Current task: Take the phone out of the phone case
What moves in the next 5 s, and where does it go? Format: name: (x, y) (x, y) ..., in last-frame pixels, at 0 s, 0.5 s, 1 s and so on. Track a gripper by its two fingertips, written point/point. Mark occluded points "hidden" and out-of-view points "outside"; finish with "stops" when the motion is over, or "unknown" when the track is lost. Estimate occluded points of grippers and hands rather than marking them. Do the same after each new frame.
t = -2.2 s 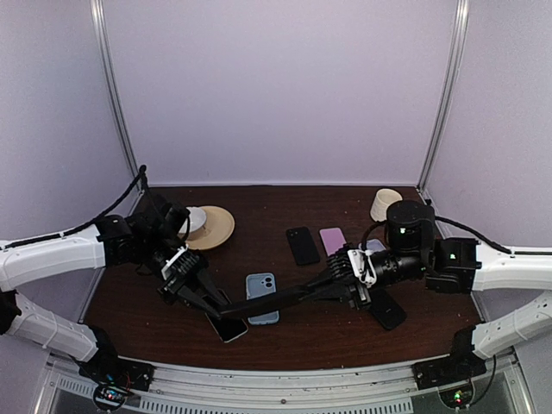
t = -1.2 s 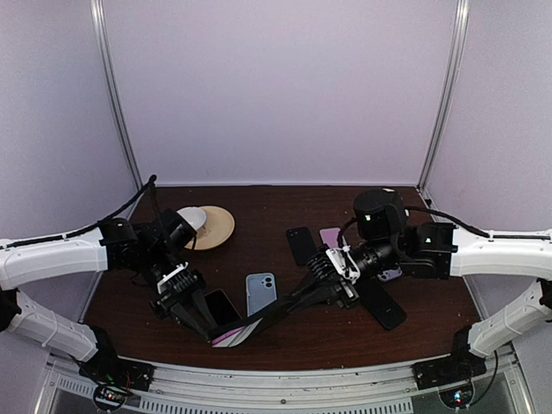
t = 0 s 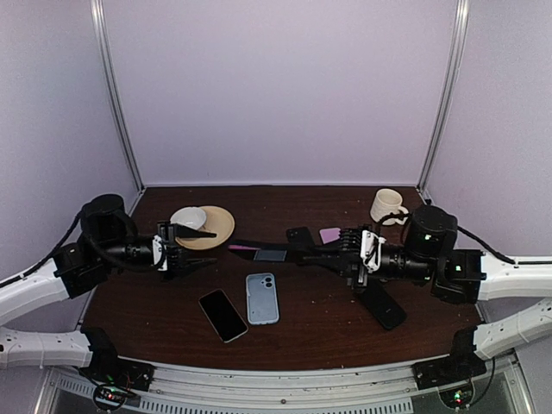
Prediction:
purple-edged phone with black screen: (272, 253) (273, 221) (261, 254) (254, 265) (247, 276) (241, 287) (238, 291) (264, 262) (292, 231) (281, 248) (270, 257)
black phone case: (272, 250) (273, 218) (261, 251) (254, 262) (247, 273) (241, 283) (238, 288) (264, 259) (292, 228) (281, 246) (270, 254)
robot's left gripper: (215, 235)/(216, 260) (212, 236)/(213, 262) (217, 232)/(217, 258) (219, 255)/(214, 275) (215, 273)/(211, 281) (205, 300)/(200, 308) (202, 303)/(193, 319) (209, 270)/(202, 299) (214, 237)/(215, 262) (223, 256)/(220, 279) (224, 262)/(220, 284)
robot's right gripper: (305, 257)/(305, 253) (309, 229)/(310, 225) (301, 254)/(301, 249) (294, 258)/(294, 253) (290, 265)/(289, 260) (281, 279)/(280, 275) (274, 282)/(272, 278) (307, 254)/(307, 250) (327, 230)/(328, 227) (314, 251)/(315, 247) (305, 257)/(305, 253)

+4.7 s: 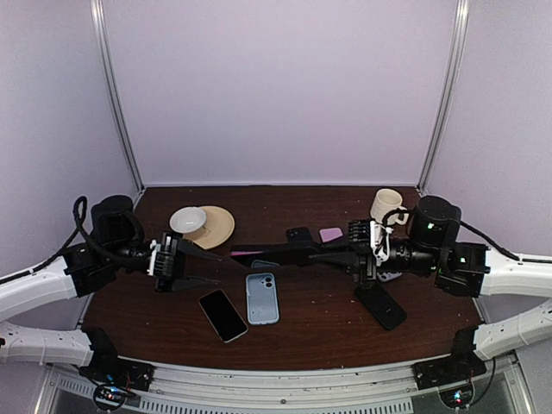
purple-edged phone with black screen: (274, 256) (267, 257) (264, 257) (263, 257) (260, 259) (255, 260) (250, 275) (247, 288) (254, 275) (261, 260) (256, 258)
black phone case: (274, 254) (267, 254) (264, 254) (263, 255) (260, 255) (255, 256) (250, 266) (248, 275) (255, 265) (262, 252) (257, 250)
robot's left gripper: (223, 260)/(219, 282) (224, 263)/(220, 285) (224, 263)/(220, 285) (223, 265)/(219, 286) (222, 266)/(218, 287) (222, 268)/(218, 289) (223, 267)/(219, 289) (225, 258)/(222, 281) (223, 248)/(223, 270) (222, 248)/(222, 265) (222, 253)/(222, 268)
robot's right gripper: (310, 255)/(311, 251) (302, 257)/(302, 253) (302, 255)/(302, 250) (301, 255)/(301, 251) (298, 259)/(298, 255) (292, 262)/(292, 258) (284, 262)/(284, 258) (279, 287)/(278, 283) (293, 272)/(293, 268) (295, 255)/(296, 250) (289, 254)/(289, 250)

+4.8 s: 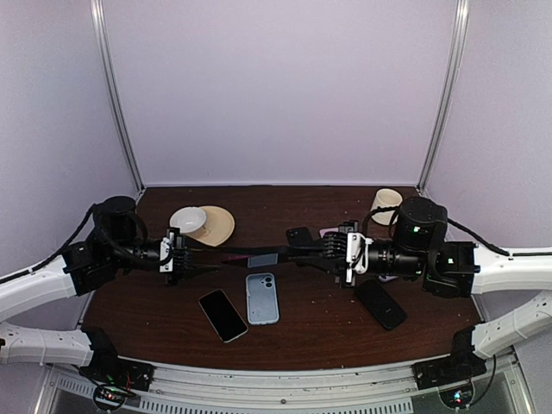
purple-edged phone with black screen: (258, 259) (254, 257) (248, 259) (248, 258) (250, 271) (252, 284) (254, 294) stops
black phone case: (258, 250) (254, 251) (251, 254) (251, 255) (253, 269) (256, 283) (257, 293) (258, 293) (265, 291) (294, 283) (298, 281)
robot's left gripper: (222, 251)/(222, 267) (223, 253)/(222, 268) (225, 256)/(224, 267) (226, 257)/(226, 260) (230, 272)/(229, 275) (232, 285)/(231, 287) stops
robot's right gripper: (290, 255)/(290, 251) (285, 254)/(285, 250) (273, 261)/(273, 256) (272, 283)/(276, 256) (294, 285)/(314, 240) (252, 269)/(281, 239) (228, 285)/(252, 260) (232, 286)/(245, 271) (240, 282)/(245, 275) (273, 281)/(277, 278) (315, 272)/(334, 254)

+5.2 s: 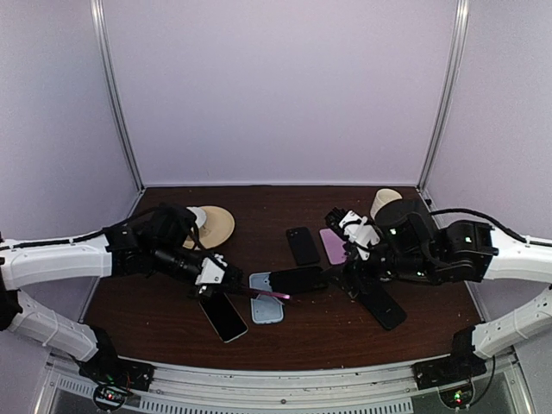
purple-edged phone with black screen: (256, 293) (285, 298) (309, 303) (309, 307) stops
robot's left gripper: (244, 289)/(243, 292) (288, 294)/(289, 295) (292, 305)/(294, 305) (282, 298)/(292, 303) (235, 247)/(262, 263) (169, 234)/(197, 253) (132, 239)/(162, 251) (140, 236)/(168, 246) (135, 238)/(162, 244) stops
robot's right gripper: (323, 274)/(345, 247) (357, 240)/(391, 220) (368, 240)/(403, 222) (366, 238)/(401, 222) (374, 227)/(408, 215) (396, 209)/(428, 205) (408, 229)/(438, 227) stops

